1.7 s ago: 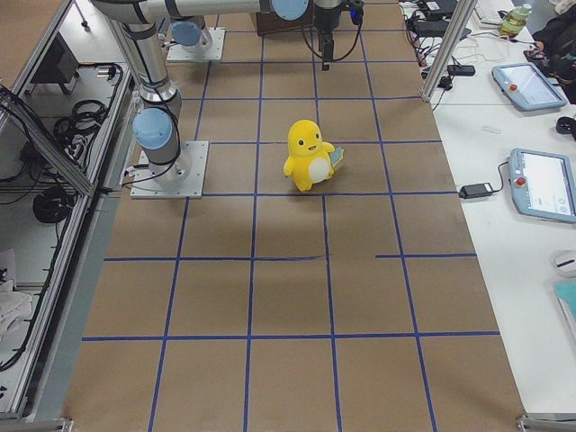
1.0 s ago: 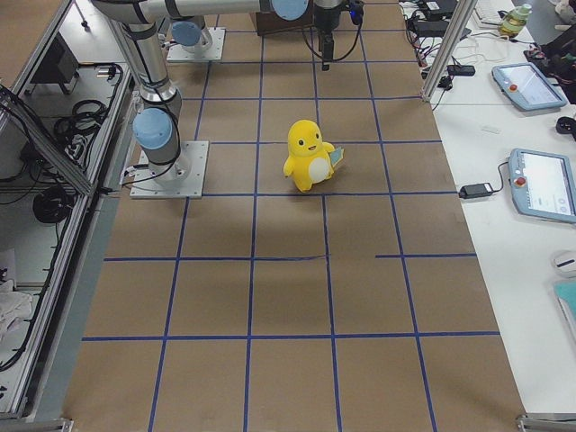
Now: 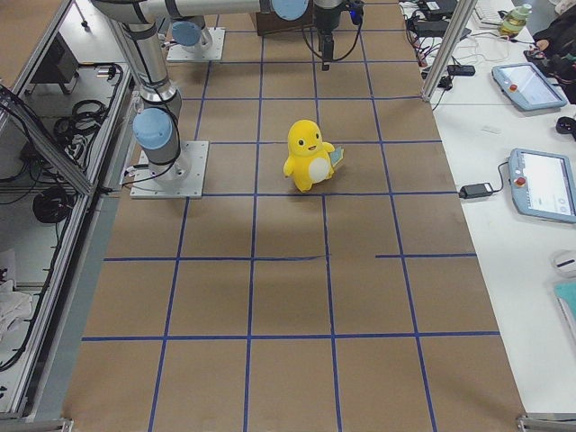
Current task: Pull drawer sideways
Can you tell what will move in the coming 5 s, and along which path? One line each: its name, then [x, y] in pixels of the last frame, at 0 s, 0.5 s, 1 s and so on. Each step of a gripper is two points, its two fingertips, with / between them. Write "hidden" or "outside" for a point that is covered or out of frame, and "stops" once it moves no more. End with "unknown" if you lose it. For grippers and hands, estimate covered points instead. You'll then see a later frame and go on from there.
robot's left gripper: outside outside outside outside outside/[312, 3] outside/[311, 8] outside/[308, 12] outside/[307, 9] outside/[306, 5] stops

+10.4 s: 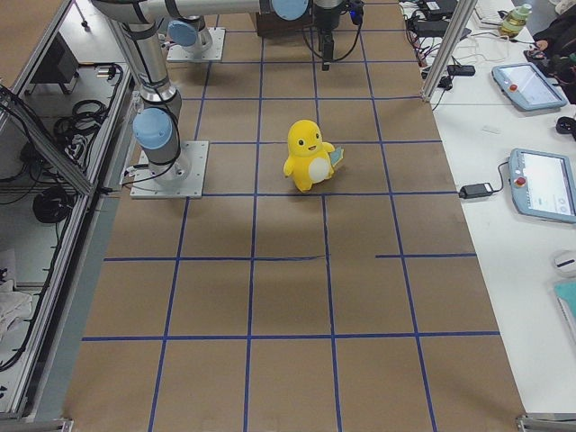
robot's left gripper: outside/[301, 4] [301, 1]/[302, 6] [301, 2]/[302, 5] [301, 2]/[302, 5] [302, 3]/[303, 7] [303, 4]/[304, 7] [304, 5]/[305, 8] [305, 7]/[306, 11] [306, 8]/[307, 11] stops

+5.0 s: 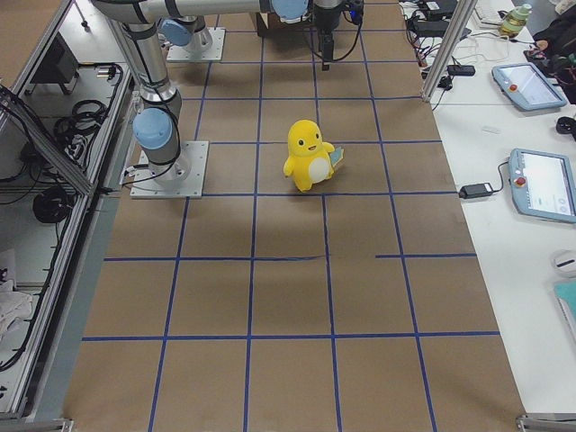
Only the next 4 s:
robot's left gripper: [309, 12]/[310, 15] [310, 13]/[311, 17] [310, 12]/[312, 18] [311, 3]/[314, 20] outside/[320, 16] outside/[330, 2] outside outside outside

